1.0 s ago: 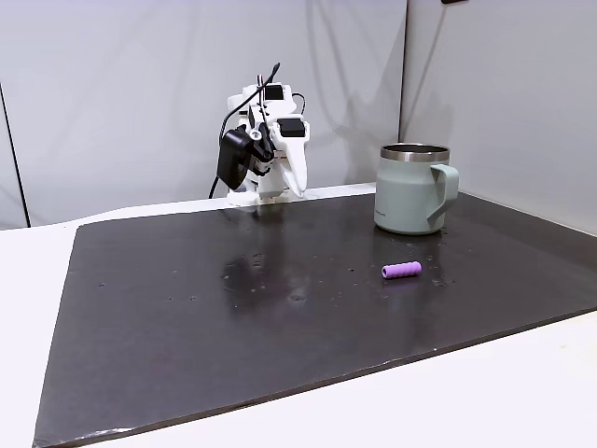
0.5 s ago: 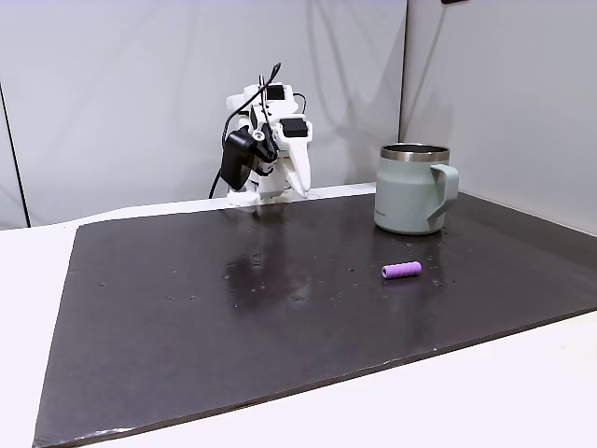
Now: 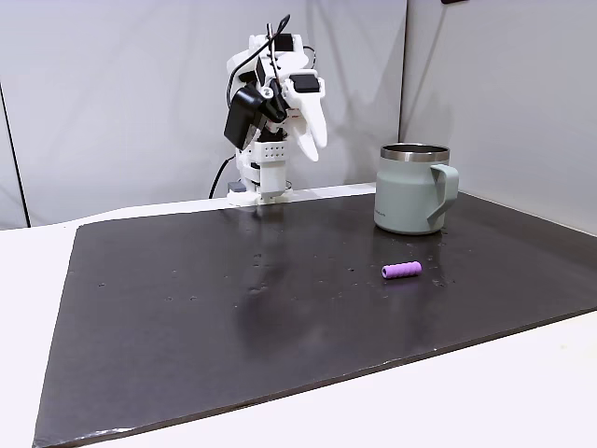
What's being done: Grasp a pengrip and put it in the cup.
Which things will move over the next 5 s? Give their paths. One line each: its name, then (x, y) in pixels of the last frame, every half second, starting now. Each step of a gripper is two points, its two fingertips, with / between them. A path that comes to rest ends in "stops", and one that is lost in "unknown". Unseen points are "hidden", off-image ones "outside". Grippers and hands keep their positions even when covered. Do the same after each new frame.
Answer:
purple pen grip: (401, 270) (401, 270) (401, 270) (401, 270) (401, 270) (401, 270) (401, 270) (400, 260) (398, 204) (398, 129) (414, 128)
white robot gripper: (315, 160)/(323, 147) (336, 169)/(345, 162) (356, 179)/(366, 178) (372, 203)/(386, 206) (383, 233)/(401, 238) (391, 258)/(409, 264) (392, 269)/(407, 276) (392, 260)/(399, 264) (390, 204)/(396, 208) (389, 128)/(397, 130) (405, 128)/(417, 129)

